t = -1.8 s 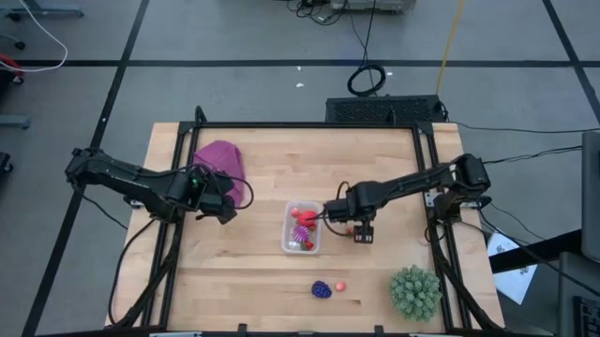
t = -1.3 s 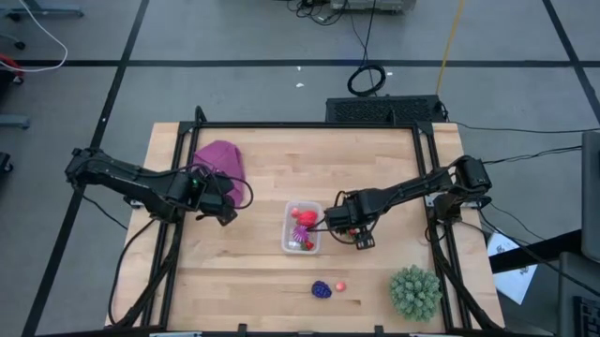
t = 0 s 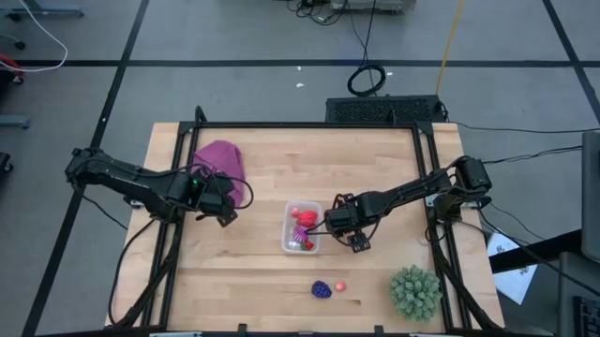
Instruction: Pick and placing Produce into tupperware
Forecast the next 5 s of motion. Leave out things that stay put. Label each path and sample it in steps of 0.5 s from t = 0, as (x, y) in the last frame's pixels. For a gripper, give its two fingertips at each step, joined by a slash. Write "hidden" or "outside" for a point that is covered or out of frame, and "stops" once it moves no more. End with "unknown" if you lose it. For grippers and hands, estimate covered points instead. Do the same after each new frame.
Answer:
robot's right gripper: (349, 235)/(344, 219) (347, 236)/(342, 219) (348, 236)/(344, 220) (348, 236)/(344, 220) (349, 236)/(346, 219) (349, 236)/(346, 219) (349, 235)/(346, 220) (348, 233)/(346, 223) (349, 232)/(347, 223) (343, 231)/(341, 222) (315, 230)/(312, 221)

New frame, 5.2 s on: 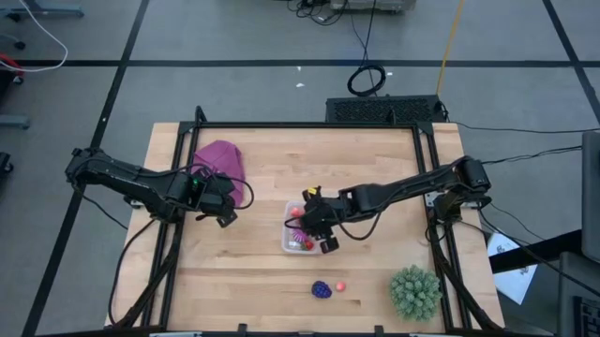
robot's right gripper: (305, 231)/(302, 221) (295, 228)/(292, 219) (295, 224)/(293, 215) (297, 227)/(294, 218) (296, 227)/(294, 218) (297, 228)/(295, 219) (297, 229)/(294, 218) (296, 223)/(292, 210) (292, 220)/(288, 206) (320, 235)/(320, 220) (324, 277)/(325, 262)

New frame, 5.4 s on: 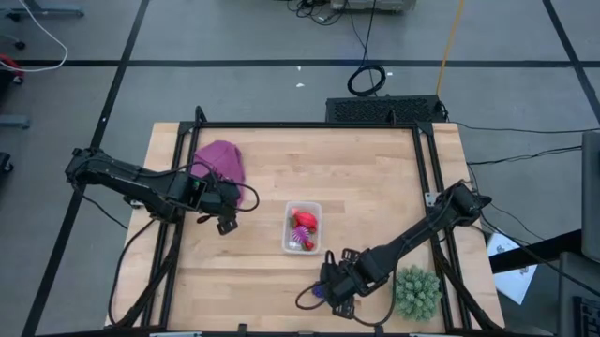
robot's right gripper: (336, 295)/(339, 280) (341, 293)/(344, 279) (339, 289)/(342, 275) (338, 289)/(341, 276) (337, 289)/(340, 276) (338, 285)/(342, 272) (340, 282)/(343, 273) (340, 279)/(343, 272) (339, 278)/(341, 270) (316, 260)/(317, 253) (299, 238)/(300, 231)

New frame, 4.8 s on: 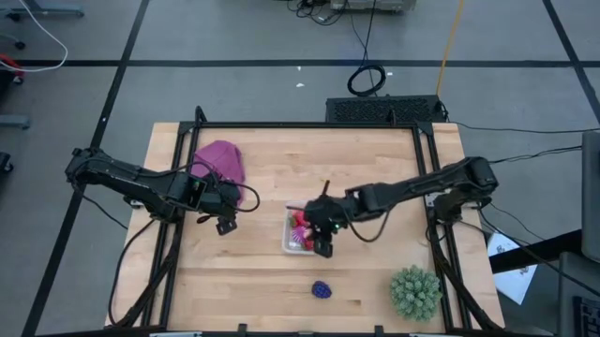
robot's left gripper: (231, 196)/(237, 212) (232, 196)/(237, 212) (232, 195)/(237, 211) (233, 195)/(238, 211) (233, 195)/(239, 211) (235, 195)/(240, 211) (235, 195)/(240, 211) (237, 204)/(241, 221) (244, 239)/(243, 258) stops
robot's right gripper: (306, 240)/(307, 233) (298, 237)/(299, 231) (305, 234)/(307, 228) (307, 242)/(308, 236) (306, 241)/(308, 235) (306, 244)/(308, 236) (301, 244)/(303, 235) (304, 247)/(305, 238) (309, 269)/(306, 257) (311, 291)/(303, 277) (322, 291)/(319, 275)

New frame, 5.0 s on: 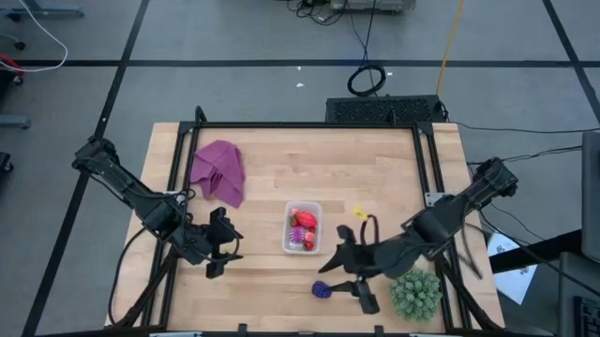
robot's right gripper: (322, 291)/(319, 275) (335, 274)/(338, 261) (334, 287)/(339, 275) (333, 291)/(337, 280) (318, 298)/(321, 287) (319, 299)/(323, 288) (324, 296)/(329, 285) (320, 303)/(327, 285) stops

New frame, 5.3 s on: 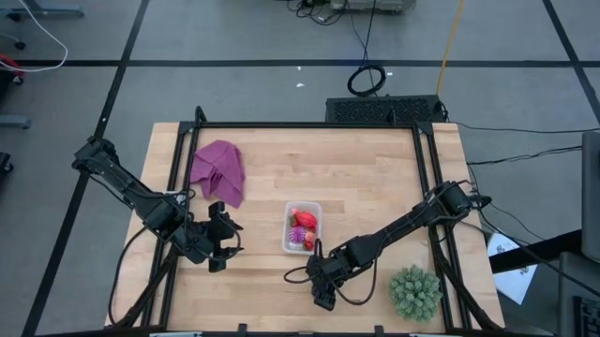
dark blue grape bunch: (322, 289) hidden hidden hidden hidden hidden hidden (307, 252) (308, 244) (310, 231) (311, 218)
robot's left gripper: (243, 230)/(244, 249) (243, 230)/(244, 249) (243, 230)/(244, 249) (243, 230)/(244, 249) (243, 230)/(244, 249) (243, 230)/(244, 249) (243, 230)/(244, 249) (243, 230)/(244, 249) (243, 229)/(243, 248) (244, 224)/(245, 243) (245, 219)/(247, 237)
robot's right gripper: (318, 300)/(323, 283) (316, 297)/(322, 281) (317, 298)/(323, 282) (317, 294)/(322, 282) (317, 294)/(322, 283) (317, 295)/(322, 284) (323, 290)/(327, 278) (313, 269)/(315, 257) (303, 256)/(302, 244) (307, 236)/(309, 225) (309, 228)/(311, 216)

